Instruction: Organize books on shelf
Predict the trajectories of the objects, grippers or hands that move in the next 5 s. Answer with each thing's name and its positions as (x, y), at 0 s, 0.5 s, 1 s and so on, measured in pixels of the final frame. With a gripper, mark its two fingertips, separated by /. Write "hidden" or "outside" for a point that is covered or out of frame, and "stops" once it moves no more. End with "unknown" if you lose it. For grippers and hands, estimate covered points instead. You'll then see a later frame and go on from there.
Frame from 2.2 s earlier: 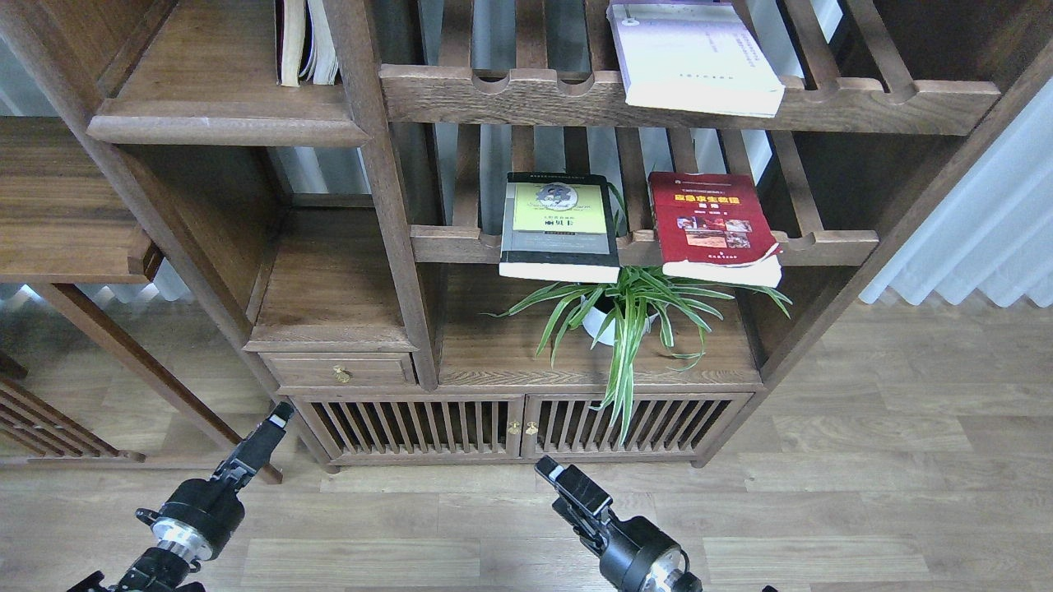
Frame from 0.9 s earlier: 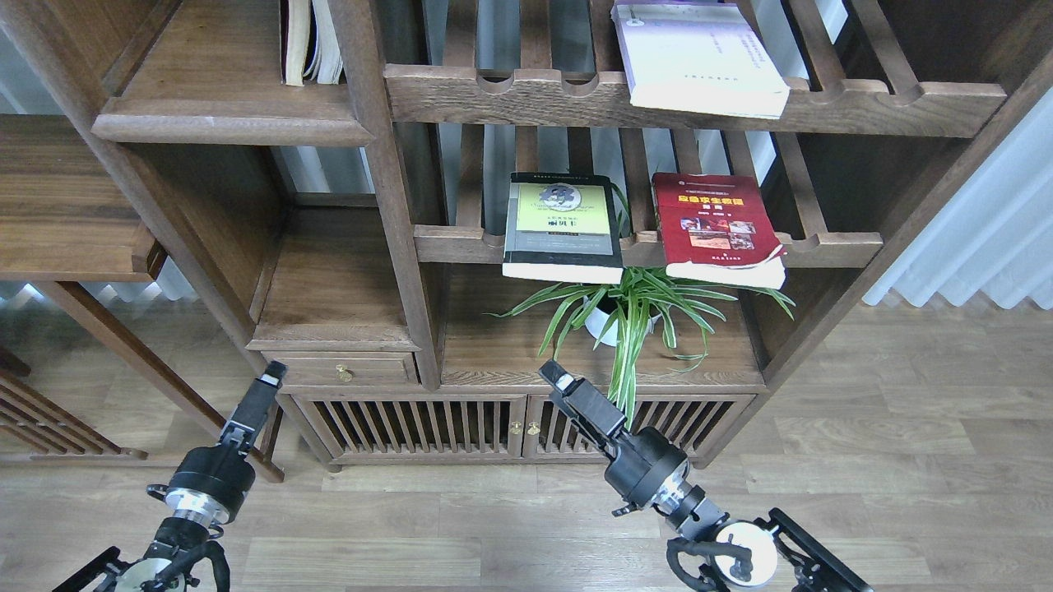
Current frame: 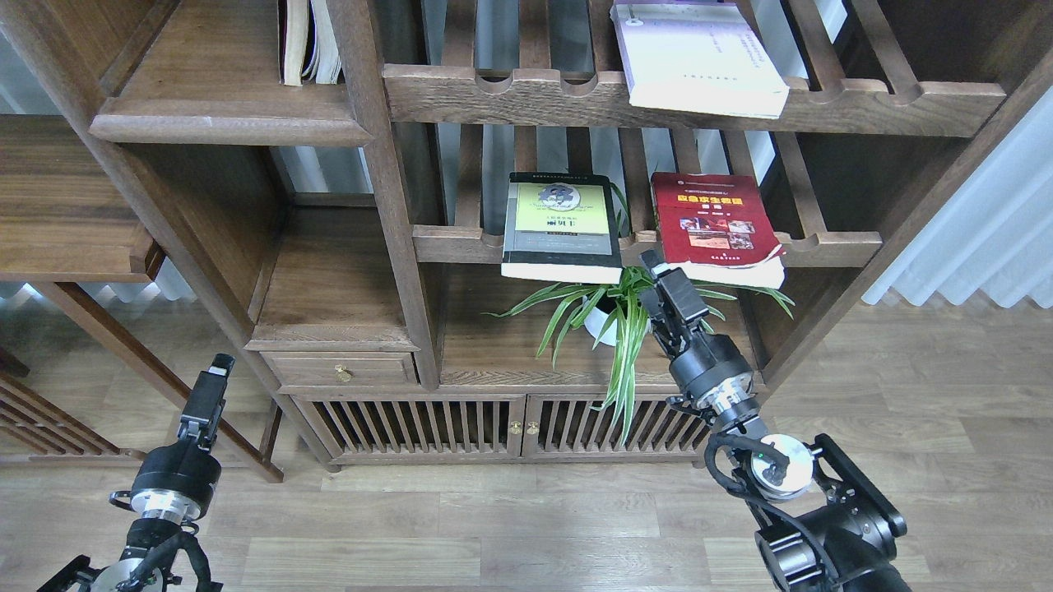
red book: (716, 229) (716, 229) (716, 229) (720, 209) (678, 216) (592, 285) (505, 375) (499, 398) (490, 417) (493, 439) (357, 345)
robot's left gripper: (195, 362)/(267, 383) (170, 359)/(246, 374) (161, 357)/(239, 371) (158, 359)/(236, 373) (182, 365)/(257, 382) (208, 362)/(280, 382) (274, 291)/(346, 327) (369, 320)/(433, 368) (453, 348)/(469, 359) (442, 381)/(444, 382) (318, 312)/(319, 313)
robot's right gripper: (663, 263)/(602, 295) (705, 267)/(644, 286) (712, 255)/(709, 255) (716, 249)/(714, 249) (705, 238)/(702, 238) (599, 327)/(597, 329) (533, 399)/(530, 402) (524, 423)/(520, 426) (491, 449)/(488, 452) (492, 452)/(488, 455) (546, 435)/(485, 495)

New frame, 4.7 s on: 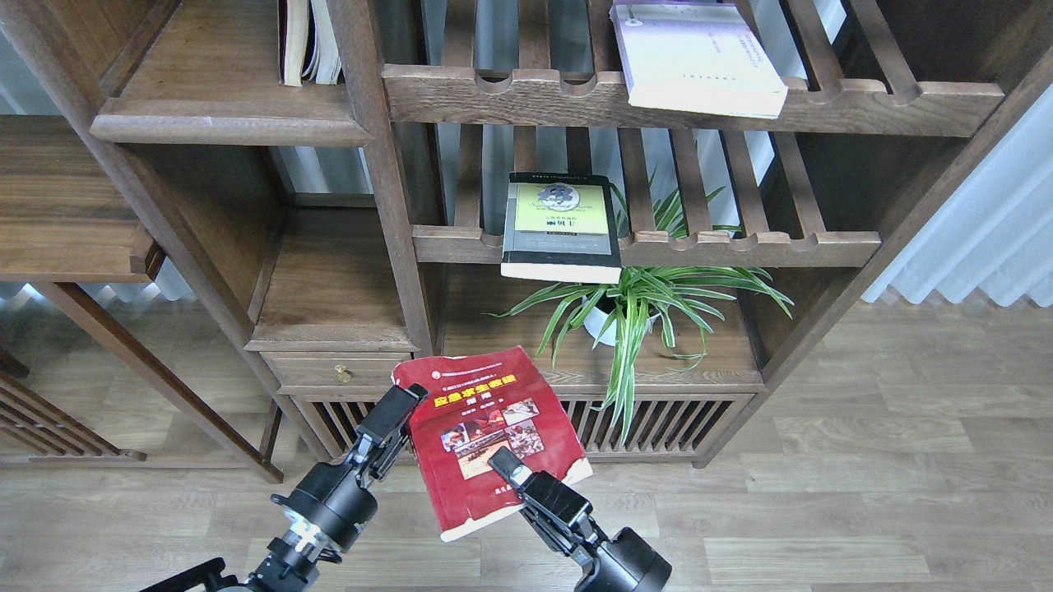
red book: (490, 441) (258, 275) (214, 181) (169, 87) (118, 13) (194, 19) (201, 34) (191, 28) (219, 29) (198, 36) (192, 38)
robot's left gripper: (424, 383)/(425, 384) (174, 182)/(176, 183) outside outside outside outside outside outside outside outside (210, 92)/(279, 157)
robot's right gripper: (536, 433)/(475, 495) (549, 441)/(490, 500) (554, 444)/(496, 501) (556, 443)/(497, 500) (557, 442)/(498, 499) (589, 341)/(530, 388) (611, 185)/(541, 228) (643, 128)/(568, 168) (676, 101)/(600, 136) (673, 90)/(597, 126) (718, 64)/(642, 91)

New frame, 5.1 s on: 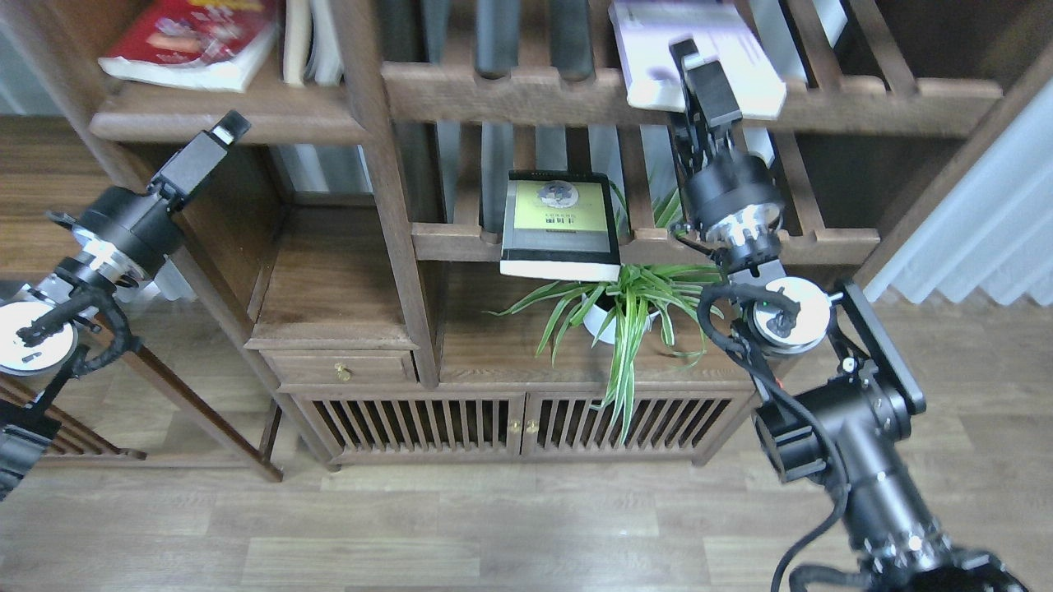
pale lavender book: (696, 58) (696, 58) (703, 33) (638, 120) (597, 224) (543, 289) (515, 314) (511, 315) (468, 284) (267, 69) (115, 19)
robot's left gripper: (208, 89)/(278, 155) (213, 87)/(288, 155) (199, 131)/(274, 193) (182, 209)/(259, 250) (239, 220)/(309, 248) (226, 211)/(313, 237) (375, 263)/(448, 298) (470, 284)/(473, 286) (428, 252)/(428, 252) outside outside
robot's right gripper: (719, 63)/(646, 88) (712, 65)/(670, 77) (692, 50)/(688, 51) (642, 173)/(639, 174) (607, 279)/(604, 280) (559, 326)/(556, 328) (536, 346)/(533, 348) (535, 347)/(532, 349) (560, 344)/(494, 393) stops

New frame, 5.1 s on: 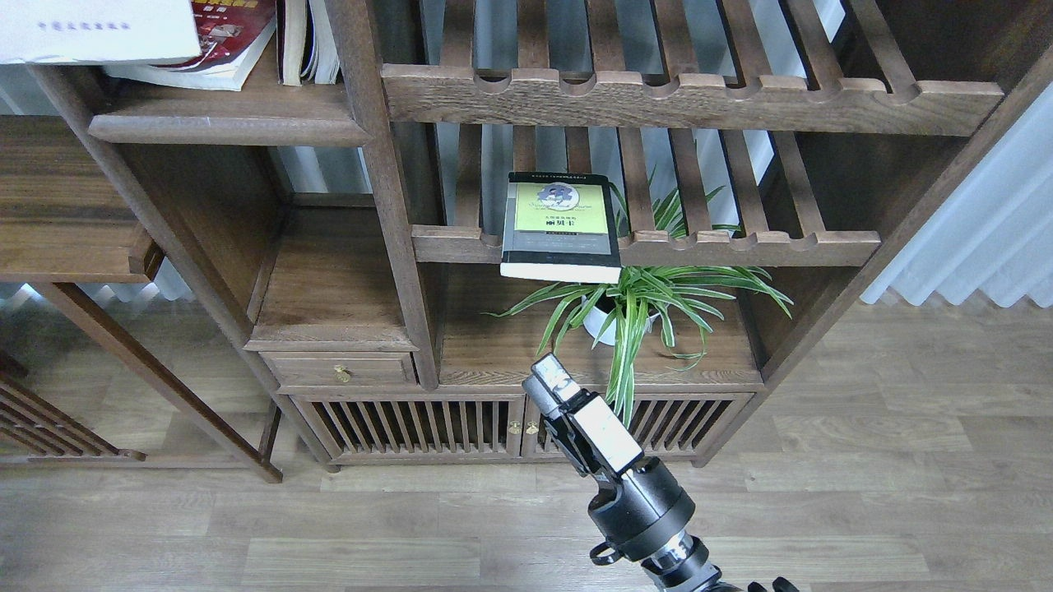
pale lavender book: (94, 16) (61, 11) (109, 12) (175, 20) (214, 30) (260, 38) stops
robot's left gripper: outside outside outside outside outside outside (188, 82)/(252, 158) (218, 253)/(283, 314) (172, 277)/(242, 331) (165, 352)/(232, 400) (161, 362)/(227, 409)
robot's right gripper: (562, 342)/(496, 391) (562, 340)/(496, 390) (562, 338)/(495, 388) (566, 332)/(499, 380) (566, 341)/(494, 396) (560, 370)/(494, 423) (557, 327)/(490, 379) (549, 322)/(486, 373) (541, 320)/(491, 370) (563, 257)/(509, 298) (584, 249)/(564, 260)

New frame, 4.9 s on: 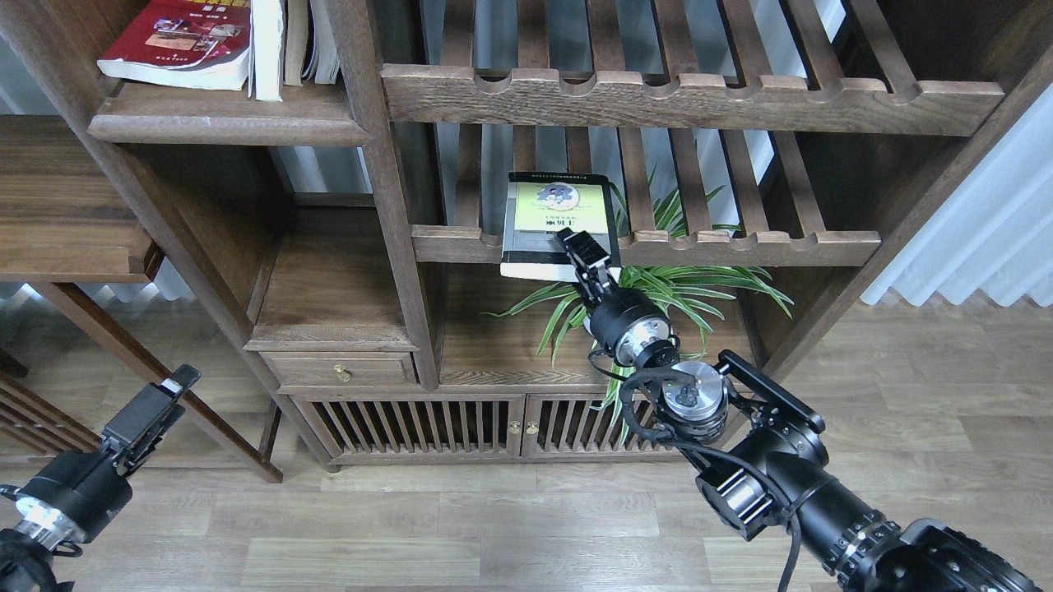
green and black book: (559, 227) (533, 235) (411, 349) (403, 470) (392, 475) (396, 475) (338, 422) (132, 207) (60, 36) (138, 5) hidden
robot's left gripper: (162, 360)/(228, 407) (156, 371)/(222, 416) (187, 382)/(253, 421) (130, 366)/(209, 389) (270, 394)/(332, 437) (400, 472)/(404, 476) (370, 430)/(370, 431) (92, 167)/(93, 168) outside outside outside
robot's right gripper: (582, 252)/(553, 268) (544, 261)/(541, 263) (445, 387)/(442, 391) (437, 497)/(435, 502) (422, 502)/(419, 507) (420, 507)/(418, 512) (449, 483)/(409, 566) (457, 483)/(420, 565) stops

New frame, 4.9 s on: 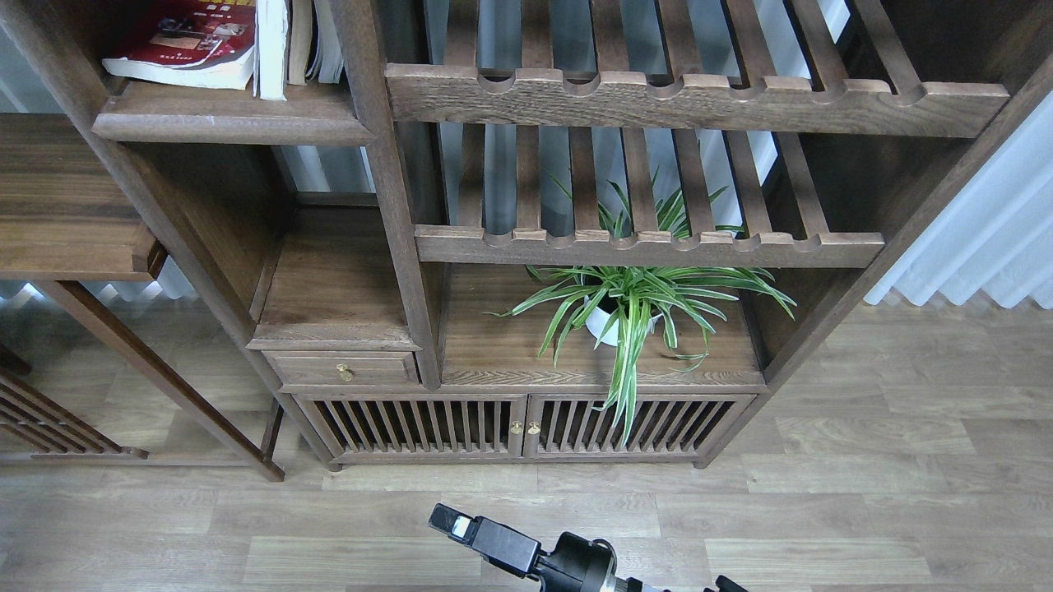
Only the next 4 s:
green and black book: hidden hidden hidden (217, 3) (205, 7) (214, 7) (244, 27) (240, 34) (234, 36)
robot's left gripper: outside outside outside outside outside outside outside outside outside/(183, 38)
robot's right gripper: (456, 482)/(419, 563) (467, 451)/(427, 529) (568, 222)/(500, 268) (646, 152)/(570, 171) (665, 158)/(591, 167) (669, 165)/(599, 168) (651, 202)/(583, 207) (645, 198)/(575, 206) (614, 178)/(540, 196)

